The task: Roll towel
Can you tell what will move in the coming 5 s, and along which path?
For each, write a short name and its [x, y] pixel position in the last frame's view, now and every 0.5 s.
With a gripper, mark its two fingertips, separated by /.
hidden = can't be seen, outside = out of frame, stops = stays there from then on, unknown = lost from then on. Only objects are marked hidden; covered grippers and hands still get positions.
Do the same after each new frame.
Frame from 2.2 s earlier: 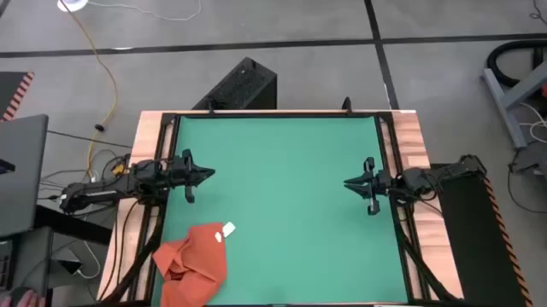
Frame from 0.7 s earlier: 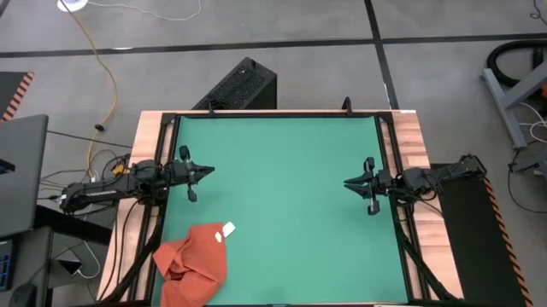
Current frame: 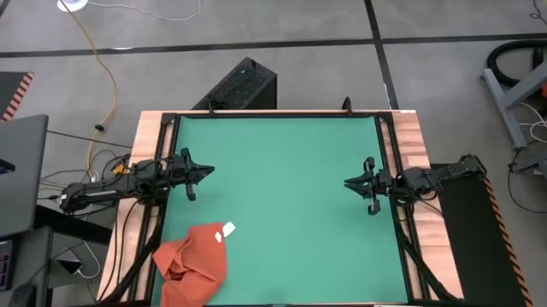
orange towel: [193, 265] [193, 265] [193, 265] [193, 265] [193, 265] [193, 265] [193, 265] [193, 265] [210, 250] [248, 209] [248, 205]
robot's left gripper: [215, 169]/[215, 169] [214, 166]/[214, 166] [195, 174]/[194, 177] [220, 169]/[219, 178] [223, 206]/[223, 214] [219, 218]/[219, 226] [217, 222]/[217, 229] [219, 226]/[219, 226] [254, 196]/[254, 196] [266, 157]/[266, 157] [264, 144]/[264, 144]
robot's right gripper: [344, 186]/[344, 181] [344, 186]/[344, 182] [344, 186]/[344, 182] [344, 186]/[344, 181] [344, 187]/[343, 183] [344, 190]/[343, 185] [344, 191]/[343, 187] [344, 191]/[343, 187] [347, 183]/[347, 179] [336, 175]/[337, 172] [311, 195]/[312, 192]

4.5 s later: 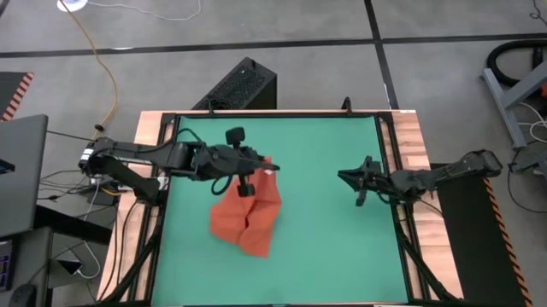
orange towel: [248, 209] [248, 205] [249, 201] [250, 197] [252, 193] [254, 191] [259, 186] [280, 168] [292, 152] [293, 144] [282, 147]
robot's left gripper: [266, 157]/[266, 157] [264, 144]/[264, 144] [262, 140]/[262, 140] [262, 139]/[262, 139] [266, 135]/[266, 135] [267, 136]/[267, 136] [261, 132]/[261, 132] [253, 132]/[253, 132] [239, 123]/[239, 123] [228, 106]/[228, 106] [225, 99]/[225, 99]
robot's right gripper: [336, 175]/[337, 172] [311, 195]/[312, 192] [285, 222]/[286, 219] [276, 229]/[279, 220] [273, 224]/[278, 215] [275, 219]/[277, 216] [282, 214]/[282, 214] [308, 170]/[308, 170] [338, 135]/[338, 135] [347, 126]/[347, 126] [333, 151]/[333, 150]

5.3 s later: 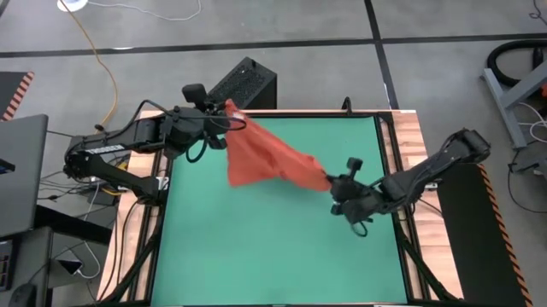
orange towel: [269, 153] [266, 164] [261, 165] [261, 168] [261, 169] [262, 170] [261, 170] [263, 173] [273, 171] [270, 182] [267, 193]
robot's left gripper: [225, 100]/[225, 100] [232, 108]/[232, 108] [231, 111]/[231, 111] [233, 113]/[233, 113] [233, 114]/[233, 114] [235, 116]/[235, 116] [235, 119]/[235, 119] [233, 128]/[233, 128] [230, 150]/[230, 150] [222, 171]/[222, 171] [202, 150]/[202, 150]
robot's right gripper: [327, 179]/[327, 178] [317, 194]/[317, 193] [315, 199]/[316, 192] [285, 207]/[288, 197] [268, 220]/[271, 211] [267, 215]/[272, 208] [272, 204]/[272, 203] [293, 179]/[293, 179] [323, 152]/[323, 152] [337, 155]/[337, 155] [339, 140]/[340, 140]

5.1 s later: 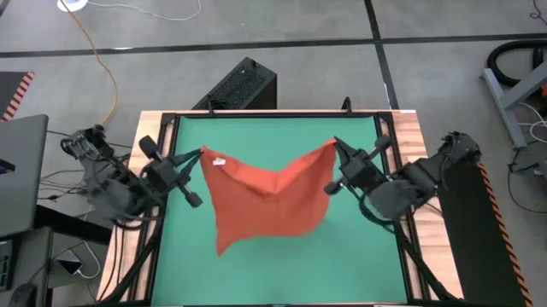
orange towel: [267, 195] [261, 187] [256, 178] [251, 171] [245, 171] [250, 183] [250, 185] [250, 187] stops
robot's left gripper: [202, 147]/[202, 147] [198, 140]/[198, 140] [192, 136]/[192, 136] [189, 131]/[189, 131] [185, 134]/[185, 134] [199, 152]/[199, 152] [203, 165]/[203, 165] [203, 181]/[203, 181] [200, 197]/[200, 197] [197, 206]/[197, 209] [202, 213]/[203, 219]
robot's right gripper: [338, 136]/[338, 135] [327, 140]/[328, 139] [326, 124]/[326, 124] [306, 123]/[307, 122] [300, 123]/[301, 123] [301, 151]/[301, 151] [306, 170]/[306, 170] [304, 182]/[304, 182] [303, 190]/[303, 189] [306, 199]/[307, 193] [301, 212]/[301, 203]

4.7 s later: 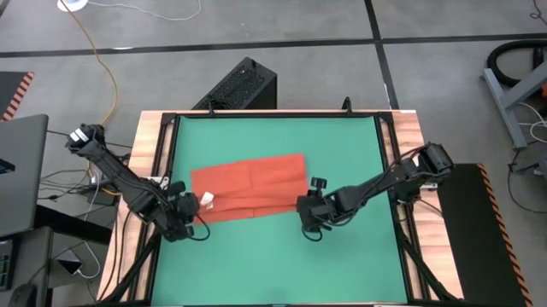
orange towel: [250, 189] [251, 190] [251, 190] [251, 190] [251, 190] [251, 190] [252, 190] [253, 190] [259, 200] [266, 211] [268, 216]
robot's left gripper: [199, 208]/[200, 214] [207, 217]/[208, 223] [216, 191]/[218, 196] [214, 166]/[217, 171] [219, 158]/[222, 162] [212, 161]/[214, 165] [207, 166]/[209, 170] [213, 173]/[213, 173] [227, 200]/[227, 200] [243, 216]/[243, 216] [239, 228]/[239, 228]
robot's right gripper: [301, 206]/[303, 198] [298, 214]/[299, 205] [290, 196]/[292, 188] [292, 166]/[293, 158] [294, 151]/[296, 144] [293, 156]/[294, 148] [291, 160]/[292, 152] [296, 176]/[296, 168] [294, 219]/[293, 212] [292, 228]/[293, 221] [278, 231]/[281, 224]

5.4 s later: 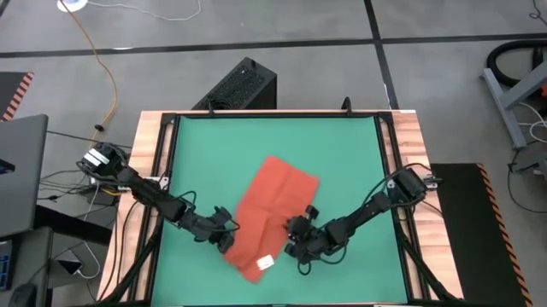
robot's left gripper: [238, 243]/[238, 243] [233, 229]/[233, 229] [235, 233]/[235, 233] [229, 233]/[229, 242] [225, 219]/[225, 230] [249, 199]/[248, 211] [257, 196]/[254, 206] [259, 196]/[255, 206] [257, 202]/[256, 205] stops
robot's right gripper: [288, 227]/[291, 221] [296, 226]/[299, 220] [297, 227]/[300, 221] [297, 229]/[300, 223] [300, 231]/[303, 226] [300, 231]/[303, 226] [300, 231]/[303, 226] [300, 232]/[303, 226] [300, 232]/[303, 226] [303, 231]/[306, 225] [300, 231]/[305, 222]

